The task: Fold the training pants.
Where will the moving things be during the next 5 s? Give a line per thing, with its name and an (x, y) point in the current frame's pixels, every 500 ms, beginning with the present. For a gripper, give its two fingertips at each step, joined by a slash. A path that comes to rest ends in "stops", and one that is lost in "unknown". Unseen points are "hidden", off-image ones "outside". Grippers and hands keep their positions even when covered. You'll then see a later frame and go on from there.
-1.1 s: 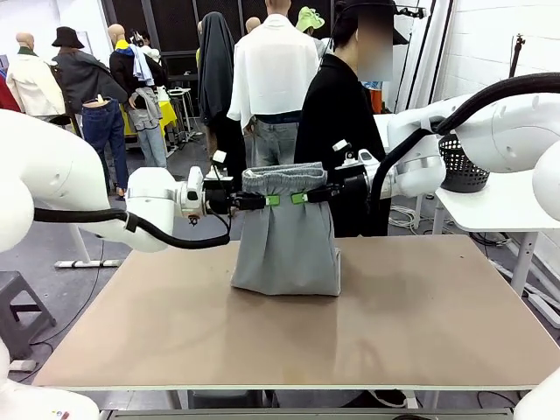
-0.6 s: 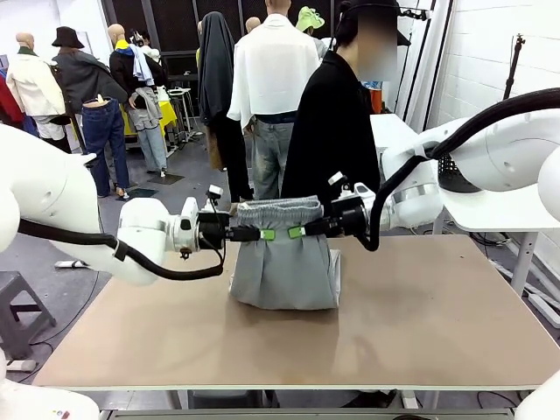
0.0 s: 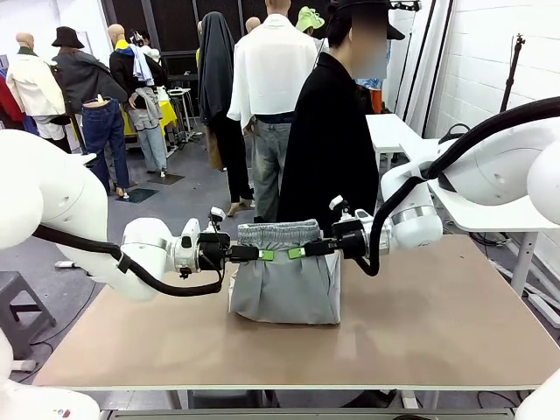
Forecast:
left gripper: (273, 255)/(271, 257) (275, 258)/(273, 261) (274, 256)/(272, 259) (283, 261)/(281, 263) (282, 262)/(281, 264) (282, 262)/(280, 265) (282, 263)/(280, 266) (283, 257)/(281, 260) stops

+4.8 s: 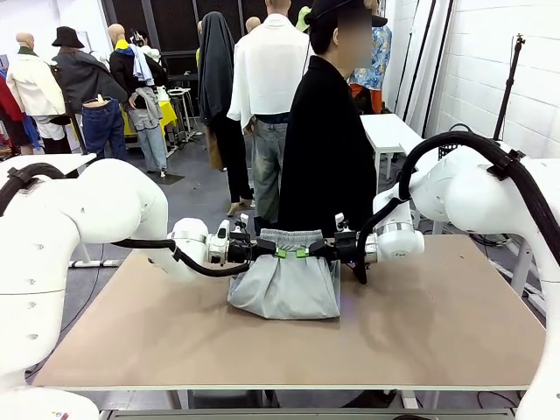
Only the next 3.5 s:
left gripper: (286, 254)/(284, 257) (285, 255)/(283, 258) (286, 255)/(283, 259) (280, 249)/(274, 265) (272, 241)/(263, 258) (260, 230)/(251, 244) (254, 224)/(245, 238) (254, 224)/(244, 238)
right gripper: (297, 254)/(298, 257) (296, 255)/(297, 258) (297, 254)/(298, 259) (302, 248)/(310, 264) (311, 241)/(322, 260) (323, 230)/(335, 245) (326, 225)/(338, 240) (326, 225)/(339, 240)

